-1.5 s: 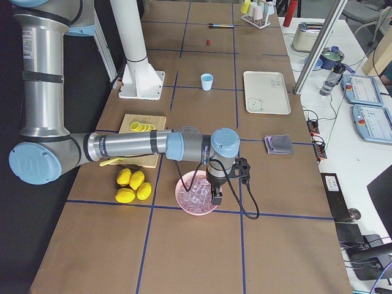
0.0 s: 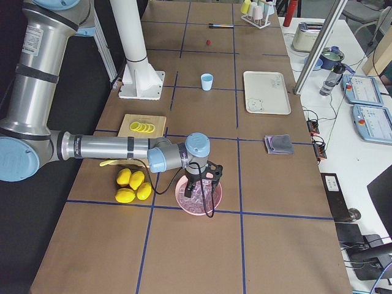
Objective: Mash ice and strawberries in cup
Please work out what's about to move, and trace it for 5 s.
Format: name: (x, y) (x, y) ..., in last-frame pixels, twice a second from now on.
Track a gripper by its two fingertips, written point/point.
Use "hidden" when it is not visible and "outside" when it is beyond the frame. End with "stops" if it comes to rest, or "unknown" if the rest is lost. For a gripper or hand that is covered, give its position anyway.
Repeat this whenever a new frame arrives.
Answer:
clear ice cube: (197, 193) (197, 193) (197, 193) (197, 193) (197, 193) (197, 181) (198, 167) (198, 152) (201, 123) (204, 95) (206, 73)
robot's right gripper: (196, 177)/(190, 195) (195, 178)/(188, 194) (197, 178)/(191, 194) (199, 179)/(192, 194) (198, 179)/(192, 194) (198, 181)/(193, 194) (198, 180)/(196, 185) (202, 148)/(200, 153) (210, 103)/(208, 107) (210, 76)/(207, 79) (210, 72)/(207, 75)

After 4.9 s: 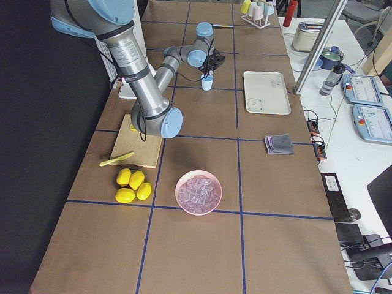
robot's right gripper: (211, 72)/(208, 75) (209, 72)/(206, 75) (210, 72)/(205, 76) (215, 69)/(205, 78) (220, 92)/(211, 103) (220, 129)/(214, 144) (217, 166)/(216, 183) (211, 175)/(213, 193) (207, 176)/(209, 194) (204, 178)/(206, 196) (203, 181)/(205, 196)

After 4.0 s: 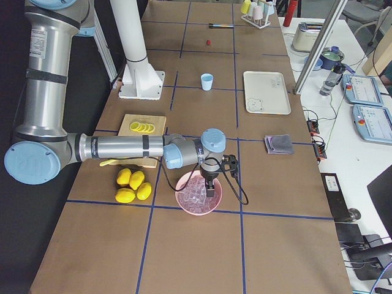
clear ice cube: (206, 196) (206, 196) (206, 196) (206, 196) (208, 186) (212, 159) (208, 114) (205, 83) hidden hidden hidden
robot's right gripper: (207, 176)/(209, 194) (204, 178)/(206, 196) (203, 181)/(205, 196) (202, 186)/(203, 195) (203, 187)/(203, 192) (214, 155)/(214, 160) (217, 105)/(215, 109) (208, 75)/(206, 78) (210, 72)/(208, 75) (209, 73)/(205, 78) (213, 76)/(206, 87)

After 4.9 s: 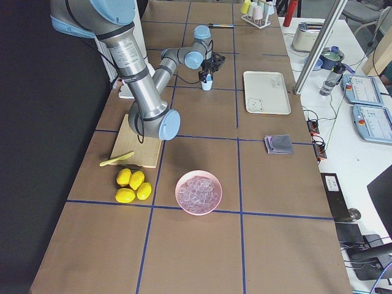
robot's right gripper: (212, 73)/(205, 83) (215, 99)/(210, 111) (212, 135)/(211, 151) (201, 156)/(205, 173) (195, 177)/(204, 193) (190, 189)/(202, 203) (190, 193)/(202, 206) (189, 193)/(201, 206) (188, 195)/(200, 207) (190, 198)/(198, 206) (197, 195)/(201, 199)

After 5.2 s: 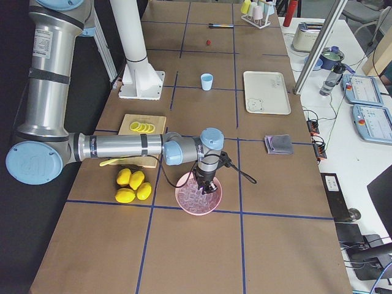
clear ice cube: (201, 190) (210, 148) (215, 114) (211, 96) (208, 77) hidden hidden hidden hidden hidden hidden
robot's left gripper: outside/(215, 0) outside/(215, 0) outside/(215, 0) outside/(215, 0) outside/(215, 0) outside/(215, 1) outside/(214, 1) (217, 4)/(215, 7) (212, 27)/(210, 31) (208, 36)/(207, 41) (207, 37)/(206, 42)
robot's right gripper: (200, 188)/(203, 192) (207, 150)/(209, 154) (213, 102)/(213, 106) (210, 78)/(210, 81) (210, 72)/(209, 75) (207, 73)/(206, 76) (207, 72)/(205, 78) (212, 64)/(209, 76) (220, 74)/(215, 89) (222, 88)/(218, 104) (222, 90)/(218, 106)

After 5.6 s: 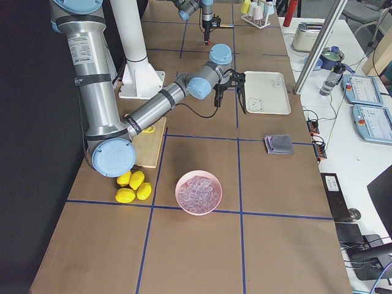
robot's left gripper: (206, 39)/(205, 44) (206, 42)/(205, 44) (208, 41)/(207, 43) (211, 48)/(211, 49) (200, 64)/(199, 66) (199, 69)/(198, 71) (203, 69)/(202, 71) (204, 69)/(203, 71) (205, 68)/(203, 72) (215, 55)/(214, 58) (224, 26)/(221, 31)
robot's right gripper: (222, 90)/(218, 105) (222, 90)/(219, 105) (222, 89)/(219, 105) (223, 89)/(219, 105) (223, 91)/(219, 107) (223, 90)/(219, 106) (222, 89)/(218, 105) (222, 89)/(218, 105) (222, 89)/(218, 106) (223, 104)/(220, 121) (226, 130)/(224, 149)

